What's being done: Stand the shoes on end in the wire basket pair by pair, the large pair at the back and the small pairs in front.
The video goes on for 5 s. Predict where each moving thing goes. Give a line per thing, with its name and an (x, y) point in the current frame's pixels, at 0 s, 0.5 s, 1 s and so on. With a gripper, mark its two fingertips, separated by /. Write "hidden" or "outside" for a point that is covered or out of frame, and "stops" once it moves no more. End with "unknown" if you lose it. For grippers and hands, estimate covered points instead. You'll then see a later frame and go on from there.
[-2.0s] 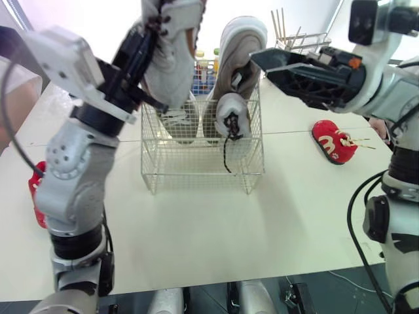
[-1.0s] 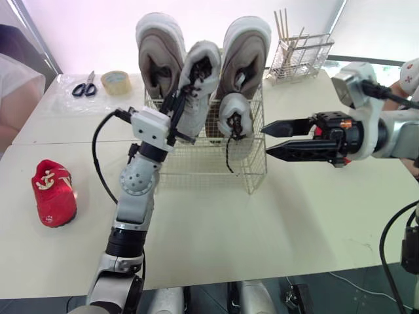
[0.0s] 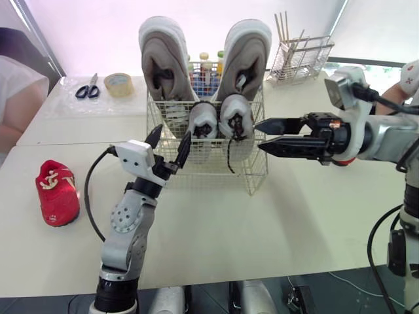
small white sneaker: (201, 132) (201, 132) (199, 132) (195, 132) (192, 133) hidden hidden hidden (190, 131) hidden hidden
small red shoe: (337, 143) (338, 144) (335, 143) (331, 142) (307, 137) (256, 129) (204, 121) (203, 145) (197, 158) (192, 128) (191, 117)
small red shoe: (58, 194) (57, 194) (56, 196) (53, 199) (51, 201) (48, 201) (46, 201) (46, 201) (48, 200) (51, 198) (51, 197)
left gripper: (162, 124)/(190, 130) (172, 118)/(200, 135) (181, 135)/(207, 159) (188, 168)/(210, 196) (177, 174)/(195, 200) (137, 141)/(150, 156) (98, 108)/(105, 111) (151, 150)/(158, 155) (190, 179)/(197, 185) (191, 153)/(198, 155) (192, 143)/(199, 144)
right gripper: (253, 127)/(257, 146) (294, 83)/(289, 90) (312, 87)/(311, 89) (316, 124)/(327, 123) (307, 134)/(321, 138) (280, 104)/(284, 126) (252, 73)/(246, 114) (237, 99)/(240, 132) (234, 111)/(240, 141) (247, 92)/(237, 113) (230, 97)/(220, 105)

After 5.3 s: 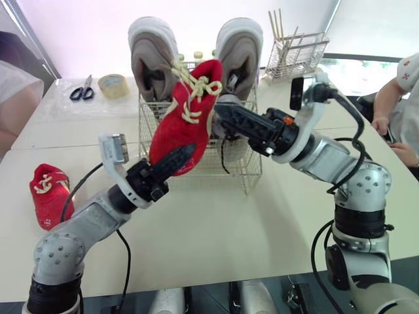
small red shoe: (187, 118) (191, 109) (194, 115) (212, 118) (229, 122) (231, 133) (222, 149) (202, 159) (195, 161) stops
left gripper: (190, 144)/(196, 145) (194, 143)/(200, 144) (197, 145)/(204, 146) (183, 153)/(191, 163) (168, 162)/(179, 180) (160, 166)/(172, 186) (157, 168)/(169, 186) (154, 167)/(167, 182) (142, 166)/(155, 187) (133, 172)/(147, 193) (146, 165)/(159, 186)
right gripper: (217, 103)/(213, 107) (225, 97)/(221, 102) (221, 92)/(219, 104) (232, 99)/(231, 109) (242, 105)/(243, 114) (240, 114)/(241, 128) (229, 124)/(230, 148) (242, 122)/(239, 149) (219, 121)/(217, 159) (202, 127)/(188, 164) (191, 138)/(180, 171)

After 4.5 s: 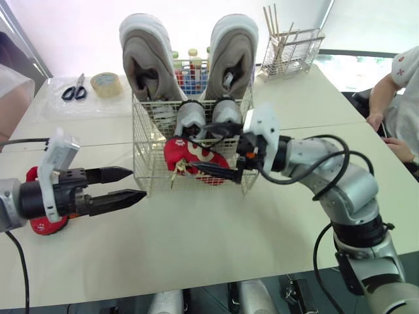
small red shoe: (196, 161) (197, 160) (200, 160) (218, 153) (232, 149) (228, 153) (233, 154) (238, 153) (243, 154) (244, 155) (237, 155)
small red shoe: (48, 200) (50, 200) (50, 199) (51, 199) (51, 199) (52, 199) (55, 196) (54, 197) (54, 197) (54, 197) (43, 203)
left gripper: (133, 172)/(147, 193) (146, 165)/(159, 186) (154, 165)/(166, 185) (162, 162)/(173, 181) (168, 160)/(178, 178) (169, 159)/(179, 178) (172, 158)/(183, 176) (173, 158)/(183, 176) (174, 159)/(184, 177) (168, 156)/(178, 172) (94, 144)/(102, 150)
right gripper: (202, 127)/(188, 164) (191, 138)/(180, 171) (202, 144)/(200, 154) (228, 141)/(223, 149) (249, 140)/(239, 148) (253, 147)/(233, 157) (270, 147)/(242, 157) (275, 138)/(250, 153) (279, 148)/(255, 165) (305, 156)/(285, 171) (275, 84)/(277, 114)

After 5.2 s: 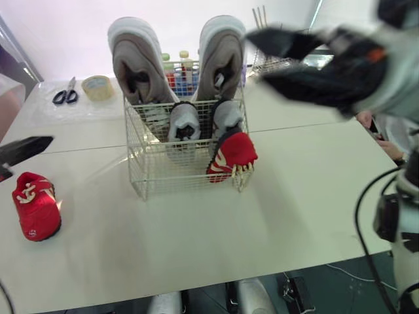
small white sneaker: (183, 133) (194, 132) (192, 132) (195, 131) (200, 131) (204, 132) (207, 132) (210, 133) stops
small red shoe: (232, 155) (243, 153) (241, 154) (244, 154) (248, 154) (251, 155) (254, 155) stops
small red shoe: (37, 207) (46, 200) (44, 199) (24, 148) (59, 113) (137, 110) (189, 117) (198, 133) (199, 142) (195, 150) (192, 153)
left gripper: (47, 137)/(54, 137) (18, 207)/(24, 207) (30, 197)/(36, 198) outside outside outside (169, 113)/(180, 119) (178, 130)/(186, 139) (182, 139)/(188, 152) (174, 148)/(186, 161) (165, 154)/(185, 166)
right gripper: (244, 37)/(259, 78) (189, 135)/(208, 185) (193, 121)/(208, 170) (196, 92)/(200, 135) (221, 90)/(220, 124) (261, 107)/(263, 134) (283, 130)/(285, 155) (284, 155)/(283, 183) (290, 166)/(287, 193) (285, 171)/(283, 197) (281, 172)/(279, 197)

